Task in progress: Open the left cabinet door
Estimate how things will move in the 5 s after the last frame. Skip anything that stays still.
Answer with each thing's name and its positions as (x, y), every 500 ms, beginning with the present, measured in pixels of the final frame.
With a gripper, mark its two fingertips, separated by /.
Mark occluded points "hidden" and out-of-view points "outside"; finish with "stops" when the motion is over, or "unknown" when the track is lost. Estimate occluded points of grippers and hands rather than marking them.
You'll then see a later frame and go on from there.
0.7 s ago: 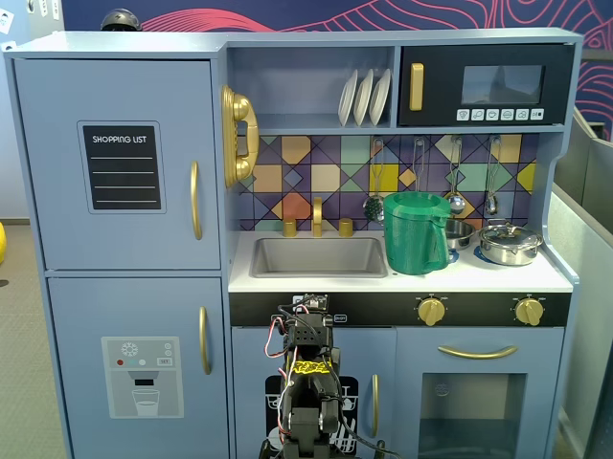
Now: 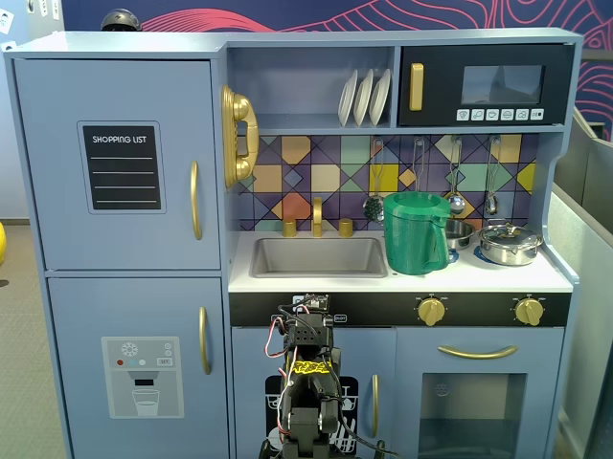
blue cabinet door with shopping list: (119, 165) (119, 165) (119, 165) (119, 165) (119, 166) (118, 167) (118, 167) (112, 174) stops
gripper: (323, 402)/(322, 402) (315, 387)/(315, 387) (286, 313)/(286, 313) (247, 271)/(240, 272) (210, 221)/(203, 224) (200, 214)/(190, 218) (179, 215)/(170, 220) (155, 231)/(147, 239) (181, 230)/(173, 237) (219, 221)/(210, 226) (234, 240)/(226, 243)

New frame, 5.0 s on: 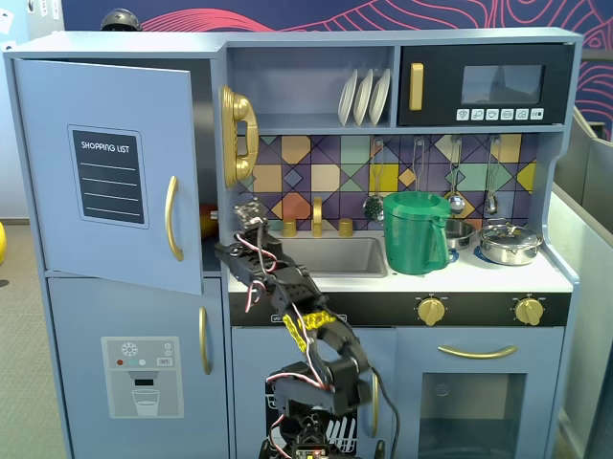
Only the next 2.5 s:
blue cabinet door with shopping list: (110, 175) (102, 179) (87, 184) (73, 188) stops
gripper: (234, 240)/(226, 243) (194, 230)/(187, 236) (133, 245)/(127, 253) (231, 257)/(224, 261) (318, 353)/(311, 352) (319, 412)/(311, 411)

